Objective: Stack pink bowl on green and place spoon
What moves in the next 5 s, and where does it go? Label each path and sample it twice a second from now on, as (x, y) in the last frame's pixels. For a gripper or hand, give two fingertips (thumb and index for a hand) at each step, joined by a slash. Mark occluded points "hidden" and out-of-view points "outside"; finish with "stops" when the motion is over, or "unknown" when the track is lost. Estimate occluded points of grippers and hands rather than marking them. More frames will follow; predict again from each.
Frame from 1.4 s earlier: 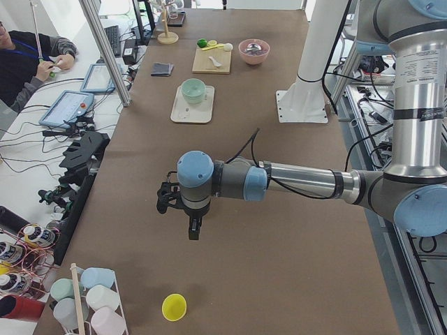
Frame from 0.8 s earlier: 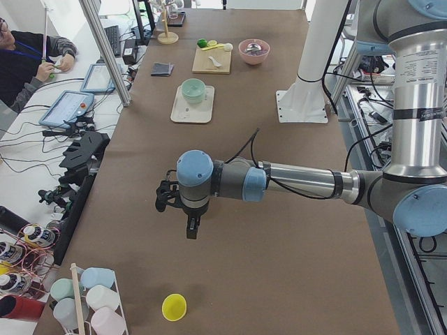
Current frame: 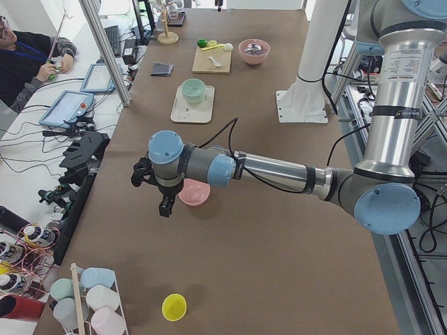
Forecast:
small pink bowl: (194, 193) (194, 193) (194, 193) (194, 193) (194, 194) (192, 193) (192, 180) (192, 149) (193, 118) (193, 101) (193, 94)
robot's left gripper: (169, 212)/(177, 189) (168, 195)/(179, 176) (179, 205)/(188, 187) (180, 216)/(189, 198) (183, 209)/(186, 204) (184, 206)/(185, 204) (184, 198)/(184, 197) (179, 169)/(179, 168) (188, 127)/(188, 126) (201, 98)/(201, 97) (197, 89)/(197, 88)
robot's right gripper: (218, 11)/(215, 6) (215, 23)/(211, 18) (215, 35)/(213, 29) stops

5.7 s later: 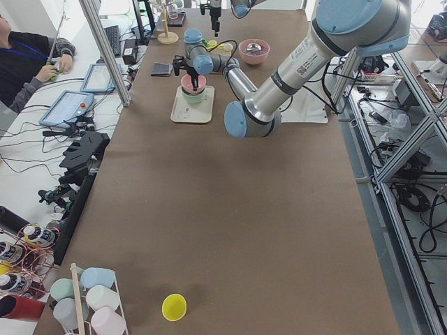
robot's left gripper: (195, 91)/(195, 91) (194, 93)/(194, 93) (195, 95)/(195, 95) (195, 95)/(195, 95) (193, 100)/(193, 88) (189, 116)/(191, 101) (175, 159)/(183, 142) (175, 208)/(186, 188) (176, 223)/(187, 202) stops
robot's right gripper: (215, 36)/(212, 30) (215, 36)/(212, 30) (215, 36)/(212, 30) (215, 36)/(212, 30) (215, 36)/(212, 30) (213, 37)/(211, 31) (212, 41)/(213, 35) (211, 51)/(216, 45) (207, 59)/(214, 54) (206, 60)/(213, 55) (208, 61)/(212, 58)

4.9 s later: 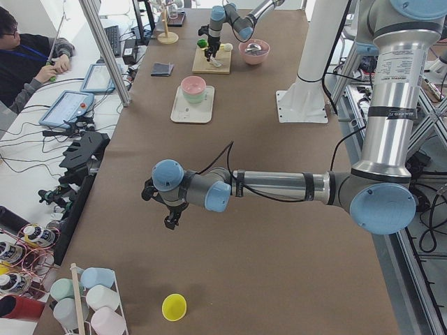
white spoon: (215, 62) (216, 62) (216, 62) (216, 62) (209, 65) (201, 70) (193, 75) (190, 81) (188, 86) stops
hand on the right: (55, 64)/(58, 71) (55, 64)/(58, 71) (54, 64)/(58, 71) (54, 64)/(57, 71) (51, 61)/(55, 68) (49, 60)/(53, 66) stops
robot's left gripper: (176, 223)/(187, 202) (176, 223)/(187, 202) (176, 223)/(188, 202) (177, 223)/(188, 201) (177, 223)/(188, 201) (177, 223)/(188, 201) (177, 223)/(188, 202) (177, 223)/(188, 202) (177, 223)/(188, 202) (181, 227)/(189, 205) (191, 233)/(197, 209)
robot's right gripper: (207, 61)/(212, 57) (208, 61)/(212, 58) (209, 61)/(212, 59) (209, 60)/(210, 60) (200, 58)/(201, 57) (189, 61)/(190, 61) (182, 72)/(183, 71) (184, 77)/(184, 77) (182, 82)/(186, 78) (177, 77)/(186, 71) (173, 56)/(181, 49)

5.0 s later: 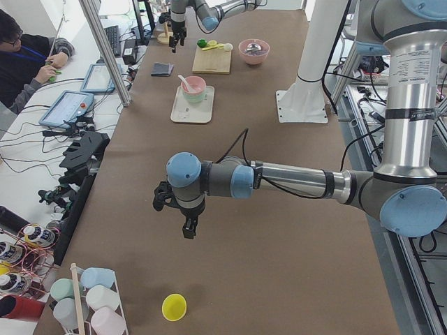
robot's left gripper: (192, 234)/(199, 209) (201, 240)/(208, 215) (201, 240)/(208, 214) (199, 235)/(206, 210) (200, 235)/(206, 209) (199, 232)/(205, 207) (194, 226)/(201, 202) (191, 223)/(199, 199) stops
robot's right gripper: (173, 53)/(181, 46) (182, 26)/(186, 19) (204, 11)/(205, 5) (223, 6)/outside stops

